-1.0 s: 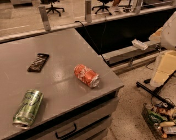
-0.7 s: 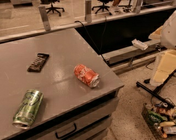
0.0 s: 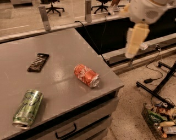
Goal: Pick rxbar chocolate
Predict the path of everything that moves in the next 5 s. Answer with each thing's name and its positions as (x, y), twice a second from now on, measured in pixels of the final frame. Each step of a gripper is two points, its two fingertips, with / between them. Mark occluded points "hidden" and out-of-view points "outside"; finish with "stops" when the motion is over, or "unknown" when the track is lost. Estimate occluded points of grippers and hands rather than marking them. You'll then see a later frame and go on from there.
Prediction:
robot gripper: (129, 56)/(120, 15) (107, 49)/(94, 9) (85, 41)/(69, 2) (74, 53)/(51, 17) (72, 57)/(48, 22) (70, 55)/(41, 23) (64, 53)/(29, 27) (60, 56)/(20, 37) (56, 60)/(17, 47) (53, 63)/(19, 54) (50, 64)/(23, 58)

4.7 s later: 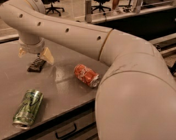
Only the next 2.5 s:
robot gripper: (52, 64)/(20, 57) (49, 64)/(25, 59) (45, 65)/(30, 61) (43, 65)/(33, 63) (43, 65)/(33, 63) (44, 64)/(34, 61)

